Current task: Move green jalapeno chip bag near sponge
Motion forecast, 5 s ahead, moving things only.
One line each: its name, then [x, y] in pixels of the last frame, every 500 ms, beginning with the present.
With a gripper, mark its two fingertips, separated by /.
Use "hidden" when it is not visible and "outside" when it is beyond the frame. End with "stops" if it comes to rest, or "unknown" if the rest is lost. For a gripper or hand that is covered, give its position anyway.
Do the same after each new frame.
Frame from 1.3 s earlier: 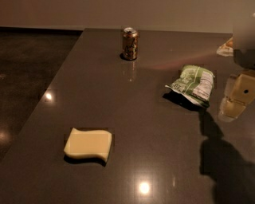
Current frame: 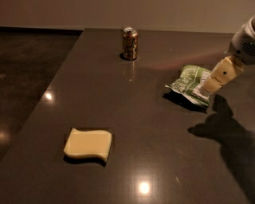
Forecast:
green jalapeno chip bag: [193, 85] [193, 85] [193, 85] [192, 85] [191, 84] [186, 83] [173, 83] [153, 91] [138, 99] [132, 103] [128, 106]
robot gripper: [203, 93]/[227, 56] [195, 90]/[225, 62] [190, 92]/[220, 72] [184, 96]/[213, 79] [184, 97]/[201, 89] [181, 95]/[188, 91] [170, 94]/[175, 91] [151, 103]/[157, 99] [136, 111]/[142, 107] [131, 114]/[136, 110] [128, 116]/[133, 112]

